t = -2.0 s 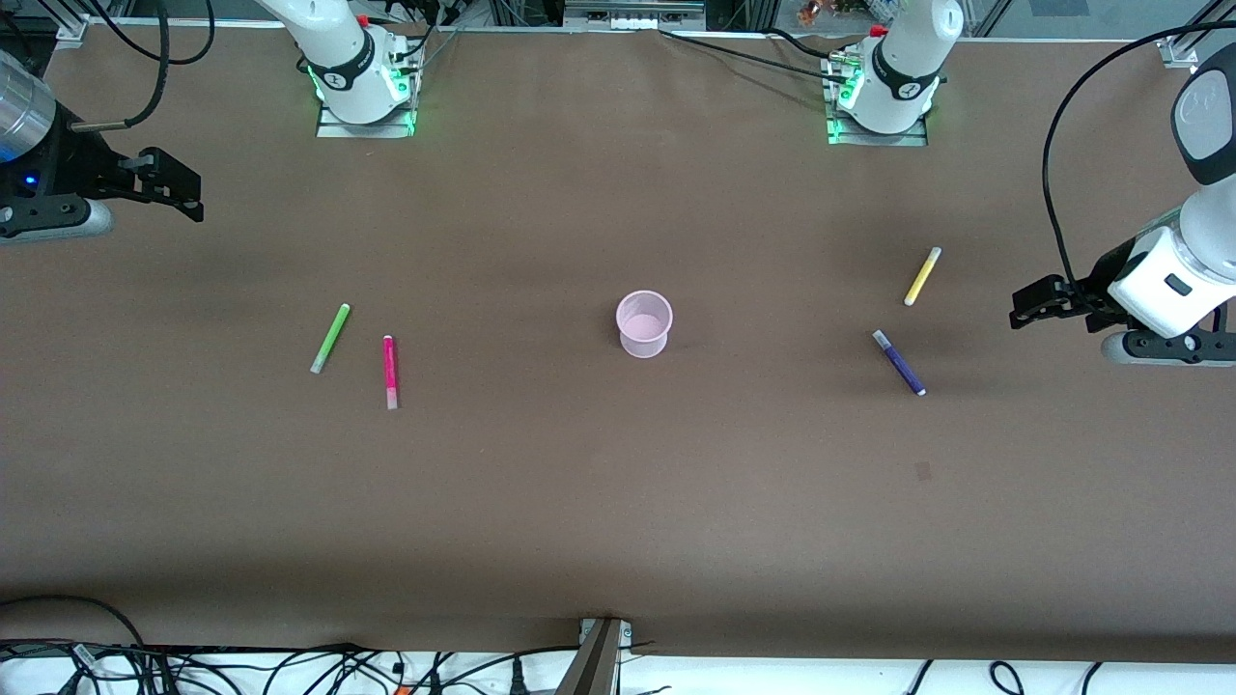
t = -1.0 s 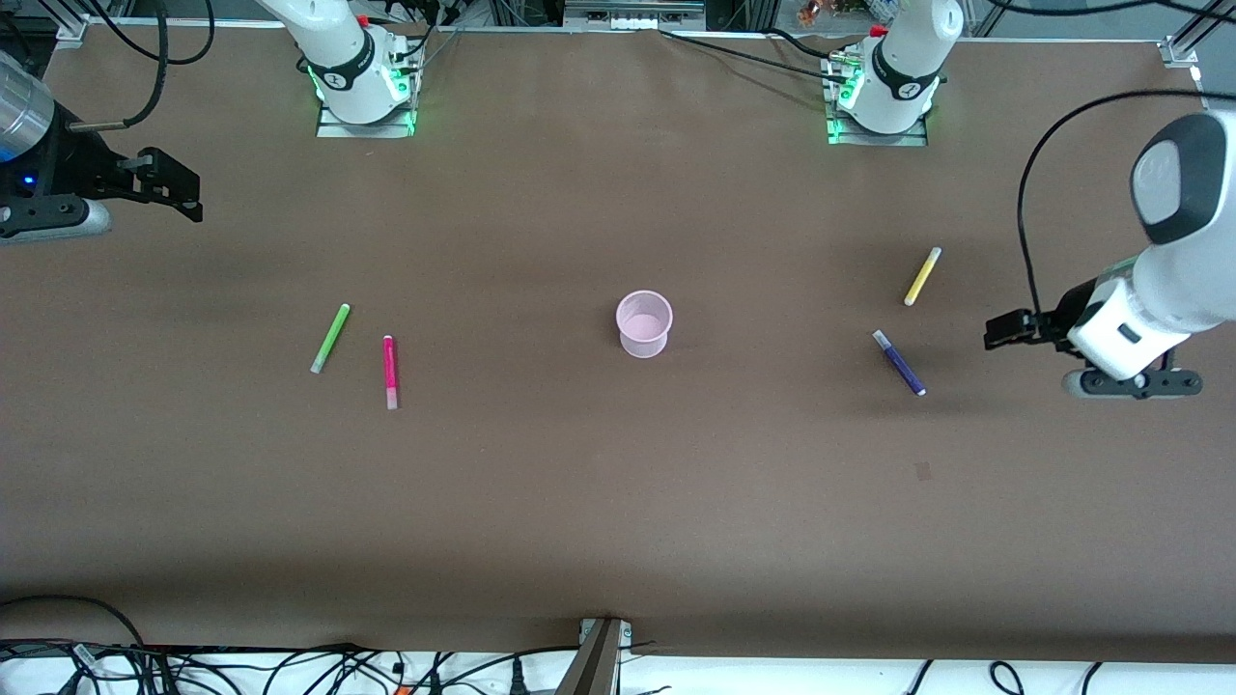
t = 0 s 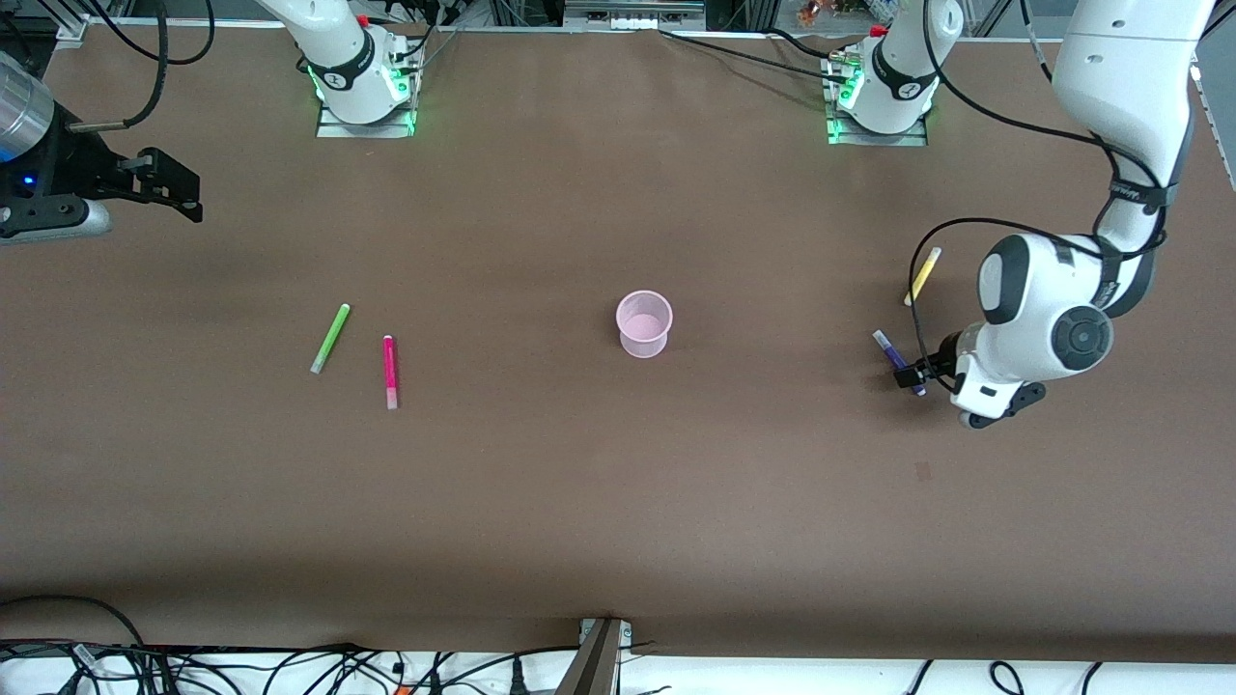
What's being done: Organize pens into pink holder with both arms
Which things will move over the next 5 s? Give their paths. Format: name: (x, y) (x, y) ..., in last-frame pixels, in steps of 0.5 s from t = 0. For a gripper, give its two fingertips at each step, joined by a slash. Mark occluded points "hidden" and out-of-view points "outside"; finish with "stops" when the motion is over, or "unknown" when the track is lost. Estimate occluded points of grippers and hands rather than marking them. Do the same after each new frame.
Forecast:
purple pen: (898, 363) (898, 363) (898, 363) (869, 369) (829, 378) (785, 373) (736, 352) (688, 331) (659, 311) (655, 307) (649, 321)
robot's left gripper: (899, 375)/(943, 354) (886, 382)/(928, 360) (890, 382)/(916, 368) (901, 387)/(909, 383) (877, 406)/(885, 400) (751, 379)/(759, 371) (699, 363)/(706, 355) (688, 339)/(695, 331) (670, 321)/(677, 313) (672, 322)/(679, 315) (666, 332)/(687, 309)
robot's right gripper: (112, 223)/(195, 215) (112, 223)/(195, 215) (112, 223)/(195, 215) (112, 223)/(195, 215) (111, 224)/(194, 216) (137, 242)/(216, 232) (204, 289)/(271, 279) (288, 321)/(344, 312) (336, 339)/(385, 331) (352, 346)/(396, 339) (361, 344)/(401, 338)

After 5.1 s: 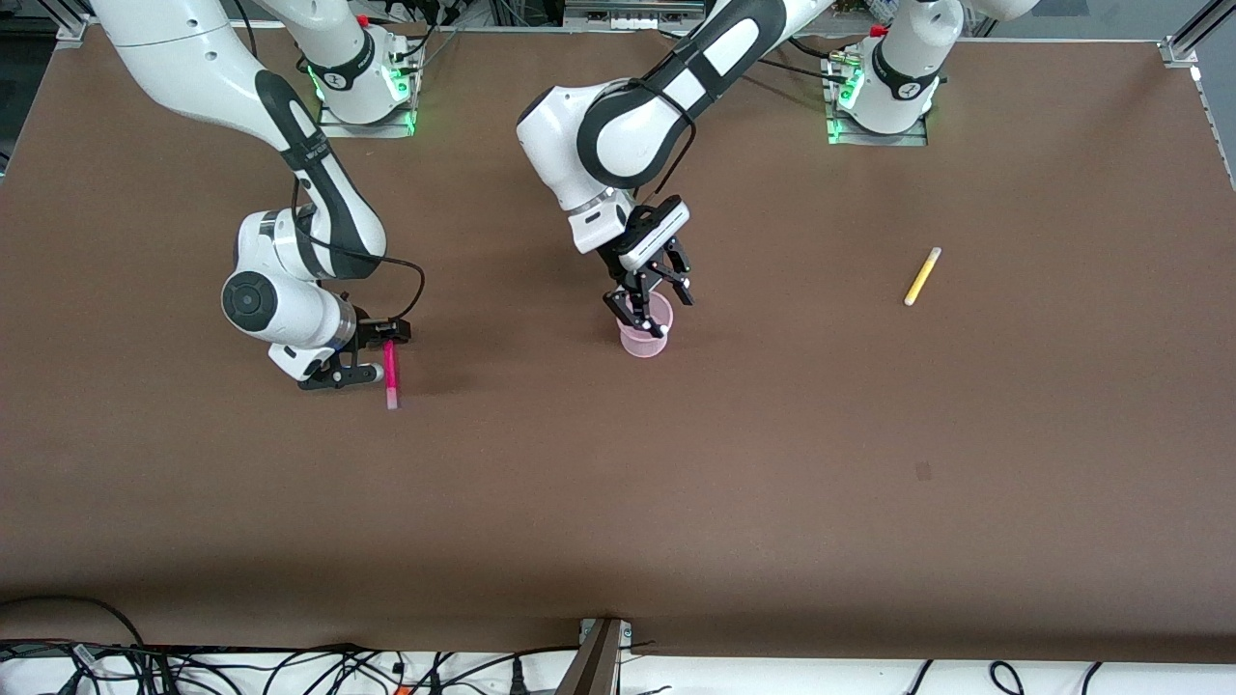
pink pen: (390, 373) (388, 373) (387, 373) (414, 361) (532, 325) (619, 303) (653, 294) (654, 296) (653, 299) (654, 305) (655, 313)
robot's left gripper: (659, 336)/(686, 306) (719, 371)/(759, 322) (849, 375)/(909, 337) (969, 350)/(1040, 341) (975, 347)/(1041, 348) stops
robot's right gripper: (363, 343)/(402, 338) (376, 342)/(391, 340) (379, 342)/(388, 341) (417, 321)/(426, 322) (548, 280)/(555, 285) (657, 260)/(661, 269) (683, 262)/(686, 271) (680, 266)/(683, 275) (679, 268)/(682, 277) (675, 270)/(680, 282) (655, 268)/(677, 307)

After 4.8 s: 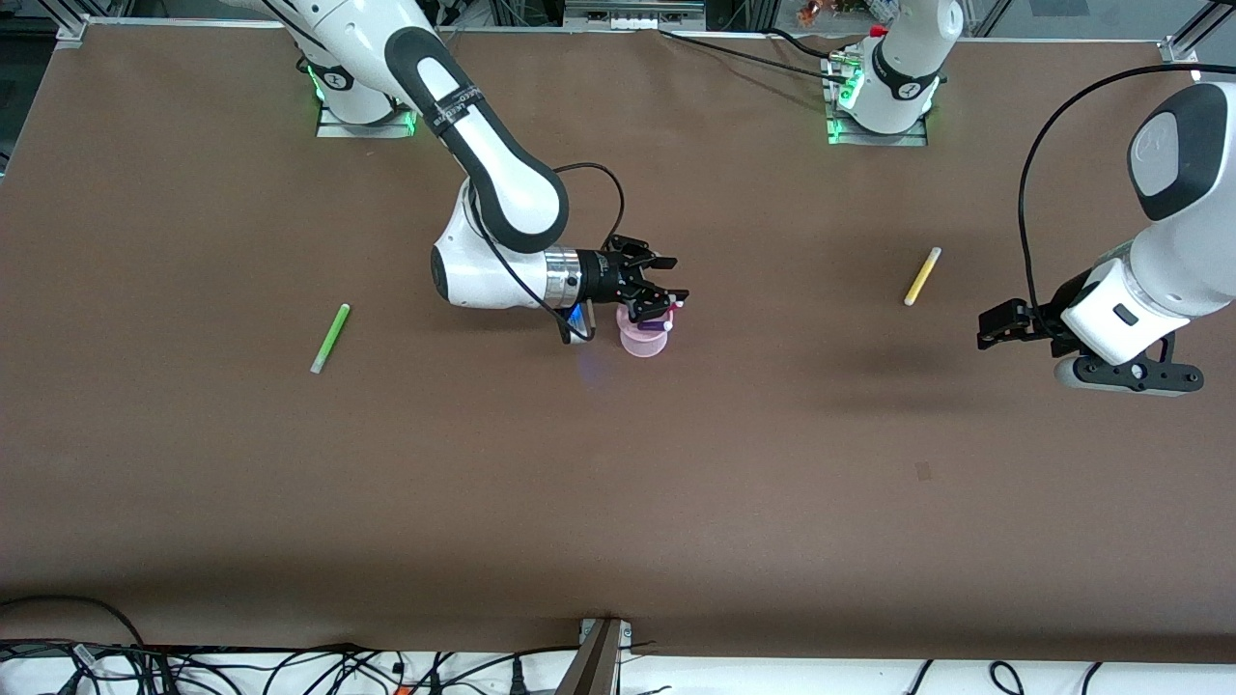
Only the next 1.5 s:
robot's right gripper: (674, 266)/(685, 294) (623, 277)/(654, 312) (466, 282)/(511, 299) (311, 257)/(374, 253)

